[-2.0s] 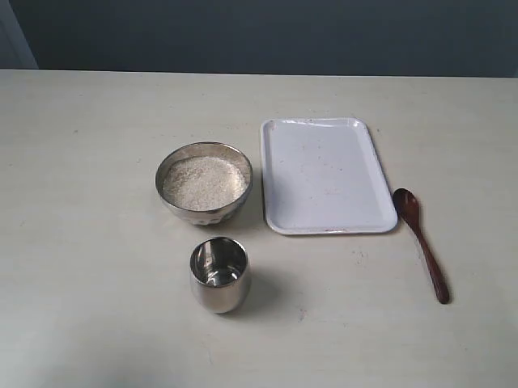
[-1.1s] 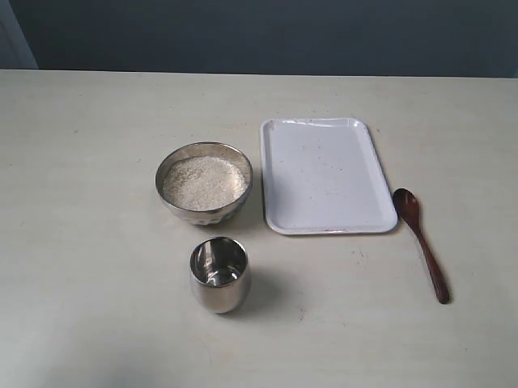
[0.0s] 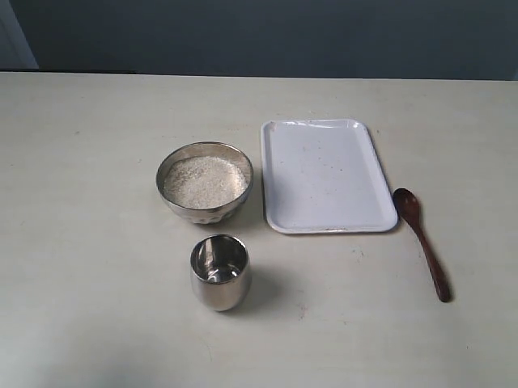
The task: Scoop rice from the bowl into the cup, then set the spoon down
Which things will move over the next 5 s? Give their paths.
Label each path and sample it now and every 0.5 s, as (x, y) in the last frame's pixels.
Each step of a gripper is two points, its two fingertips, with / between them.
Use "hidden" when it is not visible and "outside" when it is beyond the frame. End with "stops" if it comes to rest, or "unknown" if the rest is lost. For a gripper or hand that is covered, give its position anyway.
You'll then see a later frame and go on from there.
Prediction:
dark red wooden spoon: (421, 242) (421, 242) (421, 242) (421, 242) (421, 245) (444, 169) (377, 89) (266, 119) (242, 136) (247, 147) (247, 156)
robot's right gripper: outside (420, 224)/(445, 224) (415, 266)/(443, 264) (411, 278)/(438, 276) (425, 281)/(438, 279) (450, 208)/(463, 205) (400, 112)/(406, 99) (308, 107)/(304, 95) (281, 112)/(276, 100) (289, 135)/(283, 123) (284, 139)/(277, 129)

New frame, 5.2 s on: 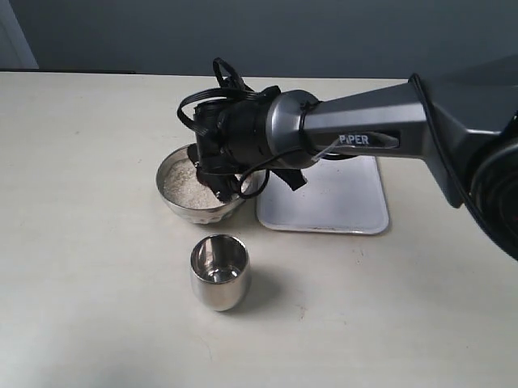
robot's right gripper: (283, 137)/(276, 127) (275, 142)/(269, 132) (278, 124)/(271, 113) (279, 117)/(270, 108) (272, 135)/(264, 126) (272, 143)/(264, 134) (273, 147)/(265, 138) (277, 151)/(271, 141) (289, 165)/(284, 155) (296, 159)/(292, 148) (297, 164)/(294, 152)

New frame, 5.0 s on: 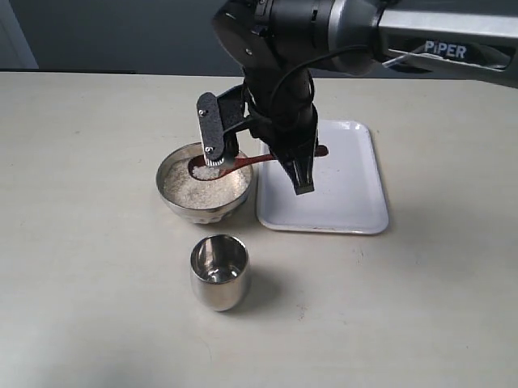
dark red wooden spoon: (254, 161) (251, 168) (258, 188) (273, 224) (276, 217) (277, 215) (272, 220) (266, 226) (259, 225) (256, 220) (253, 214)
robot's right gripper: (297, 164)/(294, 152) (284, 173)/(281, 161) (309, 193)/(306, 180) (321, 233)/(316, 219) (324, 222)/(319, 208) (326, 217)/(320, 203) (320, 209)/(313, 196) (322, 205)/(314, 192) (310, 200)/(302, 187) (317, 195)/(309, 182) (311, 191)/(302, 178)

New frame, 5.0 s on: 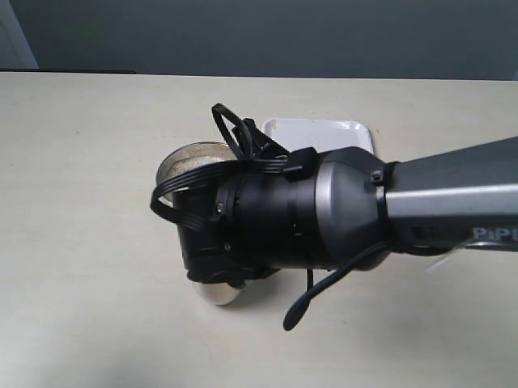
dark red wooden spoon: (253, 214) (256, 197) (258, 187) (256, 185) (253, 181) (257, 182) (263, 186) (279, 170) (323, 114) (347, 103) (331, 155)
robot's right gripper: (311, 191)/(302, 178) (308, 184)/(298, 171) (295, 172)/(285, 159) (294, 170)/(285, 157) (291, 165)/(281, 153) (291, 164)/(281, 152) (307, 178)/(297, 166) (325, 176)/(321, 160) (340, 144)/(351, 133) (344, 142)/(356, 139) (328, 189)/(339, 187)

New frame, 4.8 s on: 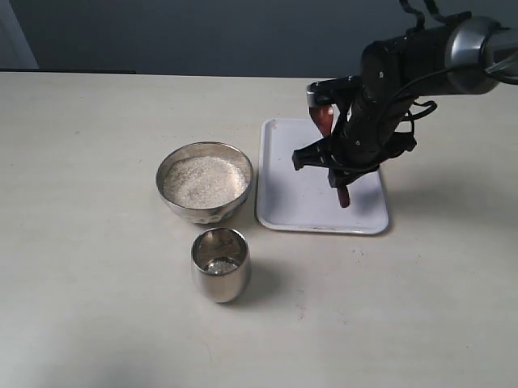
dark red wooden spoon: (332, 152) (329, 158) (318, 149) (313, 154) (309, 163) (307, 171) stops
robot's right gripper: (331, 183)/(342, 181) (328, 190)/(339, 188) (316, 177)/(327, 175) (317, 190)/(328, 189) (317, 195)/(333, 192) (314, 186)/(330, 183) (356, 46)/(357, 46) (400, 87)/(401, 87) (401, 89)/(401, 89) (481, 122)/(481, 122) outside

